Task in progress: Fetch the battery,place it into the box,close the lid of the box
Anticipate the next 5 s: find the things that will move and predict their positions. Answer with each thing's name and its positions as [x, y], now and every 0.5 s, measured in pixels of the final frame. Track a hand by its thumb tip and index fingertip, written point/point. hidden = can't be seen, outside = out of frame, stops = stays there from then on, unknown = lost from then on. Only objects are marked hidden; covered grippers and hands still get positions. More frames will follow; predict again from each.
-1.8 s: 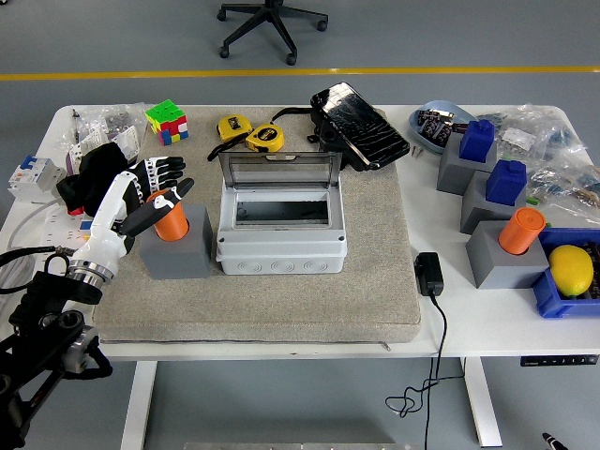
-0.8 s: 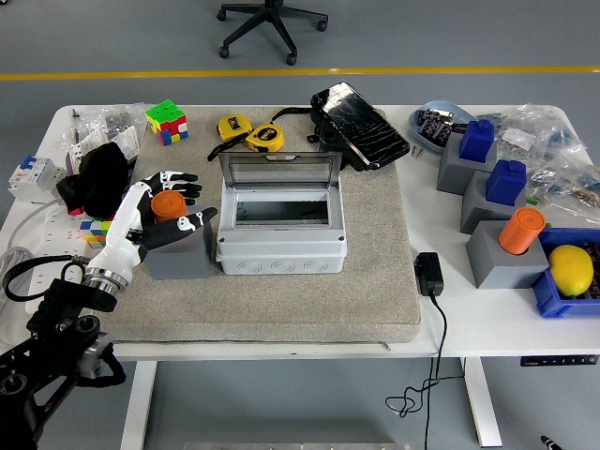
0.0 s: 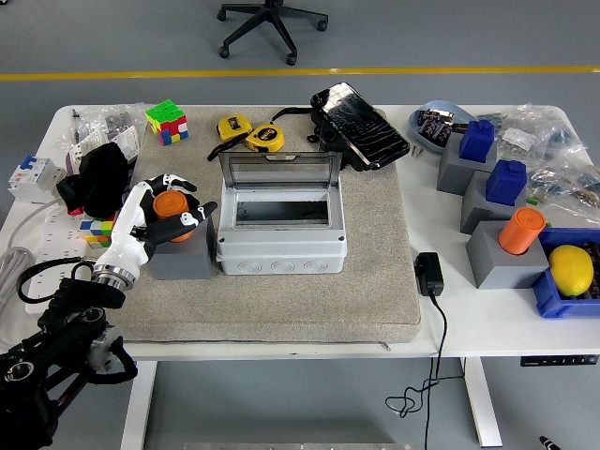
orange cylindrical battery: [173, 217] [175, 218] [184, 194] [248, 184] [294, 193] [303, 202] [300, 205] [282, 210] [273, 212] stops
left robot hand: [216, 204]/[196, 188] [206, 188]/[187, 197] [223, 171]/[202, 173] [289, 182]/[270, 169] [338, 214]/[318, 179] [350, 232]/[331, 187] [351, 235]/[333, 189] [352, 235]/[340, 190] [374, 225]/[359, 174] [299, 203]/[277, 162] [257, 238]/[234, 199]
human hand on the left: outside outside outside [22, 86]/[23, 99] [34, 82]/[33, 92] [68, 70]/[70, 75] [129, 36]/[136, 40] [125, 53]/[127, 59] [127, 57]/[126, 64] stops
human hand on the right: outside outside outside outside [265, 18]/[277, 30] [258, 87]/[272, 102] [262, 155]/[278, 170] [261, 156]/[277, 174] stops

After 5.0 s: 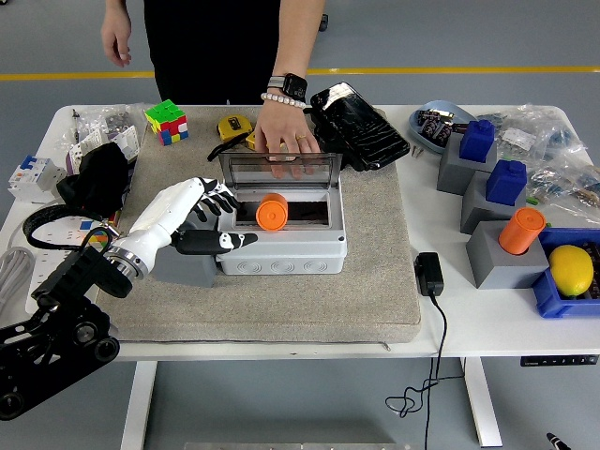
orange cylindrical battery: [273, 212] [286, 212] [297, 211] [299, 209] [293, 209] [287, 209] [283, 211] [269, 215] [259, 219] stops
left robot hand: [257, 238]/[234, 199] [284, 242]/[264, 199] [334, 243]/[315, 199] [357, 233]/[338, 188] [346, 228]/[326, 185] [333, 231]/[312, 189] [324, 229]/[303, 189] [303, 227]/[281, 188] [293, 202]/[272, 165] [298, 166]/[278, 129] [293, 177]/[273, 136]
human hand on the left: [125, 59]/[125, 66] [124, 61]/[123, 68] [123, 62]/[122, 70] [123, 63]/[122, 70] [123, 63]/[121, 70] [121, 63]/[120, 71] [121, 65]/[120, 73] [123, 68]/[120, 75] [124, 70]/[121, 77] [124, 72]/[122, 79] [124, 74]/[122, 82]
human hand on the right: [260, 155]/[278, 176] [260, 155]/[278, 176] [260, 155]/[278, 176] [260, 155]/[278, 176] [260, 155]/[278, 176] [260, 155]/[278, 176] [260, 155]/[278, 176] [260, 154]/[278, 176] [258, 152]/[273, 175] [253, 148]/[264, 173] [252, 148]/[263, 174]

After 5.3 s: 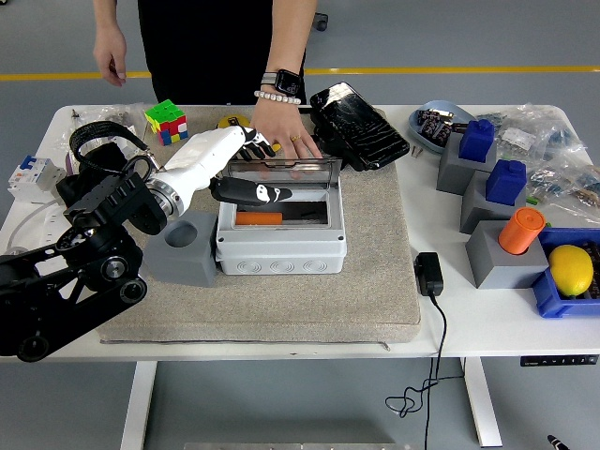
tinted transparent box lid: [280, 173] [280, 195] [280, 205] stops
left robot hand: [292, 194]/[272, 149] [307, 234]/[287, 188] [309, 203]/[290, 163] [194, 98]/[187, 82] [111, 78]/[112, 79] [90, 75]/[90, 73] [85, 70]/[84, 67] [83, 67]/[83, 63] [82, 68]/[81, 65] [75, 65]/[74, 62] [69, 57]/[69, 54]
right robot hand: [548, 435]/[566, 448] [548, 438]/[565, 448] [547, 437]/[565, 448] [545, 438]/[562, 448] [544, 432]/[556, 447] [546, 426]/[549, 443] [548, 426]/[552, 443] [548, 430]/[552, 446] stops
human hand on the left: [122, 78]/[120, 85] [121, 80]/[119, 88] [131, 56]/[130, 63] outside outside outside outside outside outside outside outside
human hand on the right: [252, 148]/[263, 175] [252, 148]/[263, 174] [249, 146]/[265, 172] [65, 58]/[71, 64] outside outside outside outside outside outside outside

